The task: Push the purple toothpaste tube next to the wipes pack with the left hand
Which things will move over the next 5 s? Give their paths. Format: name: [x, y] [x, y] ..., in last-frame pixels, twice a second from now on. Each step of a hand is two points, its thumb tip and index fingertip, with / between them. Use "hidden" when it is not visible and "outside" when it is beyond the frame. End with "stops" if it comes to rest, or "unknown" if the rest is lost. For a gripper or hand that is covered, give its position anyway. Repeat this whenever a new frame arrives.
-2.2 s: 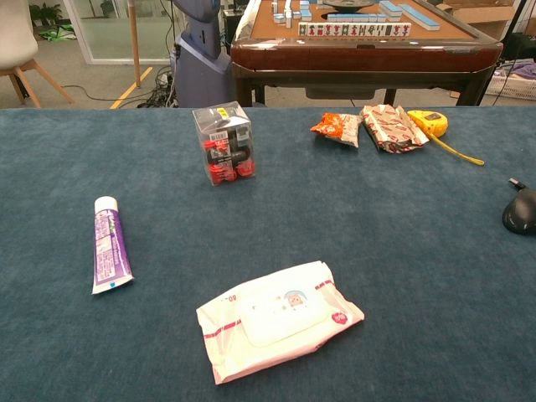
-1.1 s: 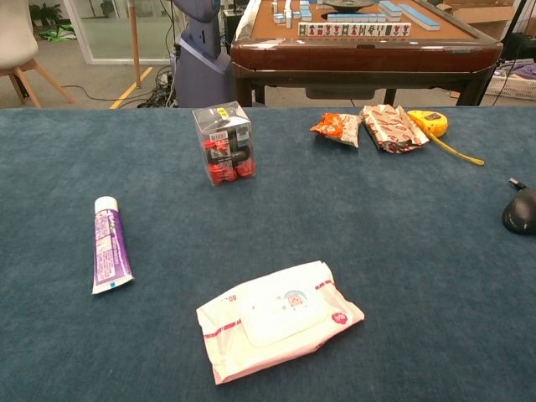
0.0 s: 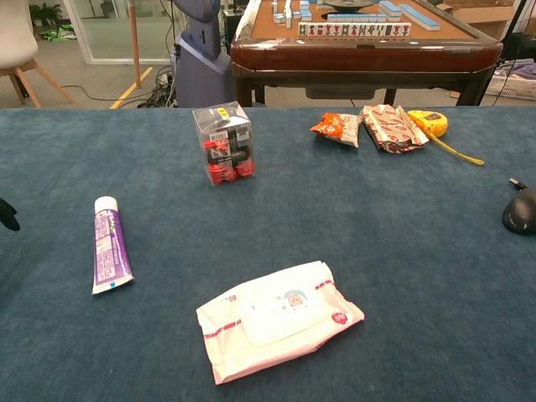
purple toothpaste tube: [110, 246] [110, 246] [110, 246] [110, 246] [114, 245] [123, 244] [140, 246] [156, 247] [170, 251] [178, 253] [182, 254]
left robot hand: [0, 297]/[18, 229] [1, 307]/[47, 240] [23, 301]/[63, 233] [41, 299]/[78, 232] [56, 302]/[93, 236] [72, 306]/[110, 241] [91, 312]/[127, 245] [109, 313]/[143, 245] [119, 318]/[156, 249] [123, 324]/[162, 254] [102, 329]/[145, 259]

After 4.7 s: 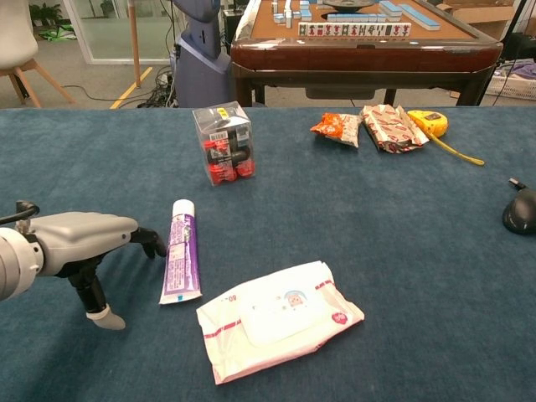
purple toothpaste tube: [182, 254] [182, 254] [182, 254] [185, 255] [190, 253] [194, 251] [198, 248] [204, 246] [212, 242] [222, 238] [227, 236]
left robot hand: [124, 326]/[164, 255] [88, 331]/[132, 261] [106, 340]/[152, 268] [127, 348]/[172, 275] [140, 343]/[182, 275] [144, 332]/[184, 268] [150, 329]/[188, 268] [158, 326]/[196, 267] [167, 324]/[206, 264] [178, 321]/[217, 261] [186, 321]/[224, 259]

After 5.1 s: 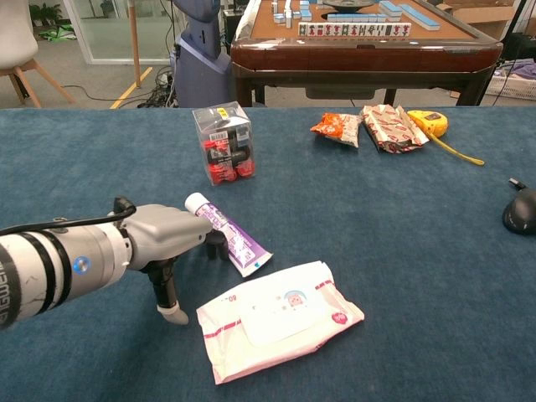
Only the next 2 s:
left robot hand: [187, 322]/[225, 259] [132, 301]/[186, 213] [18, 260]/[83, 162] outside outside

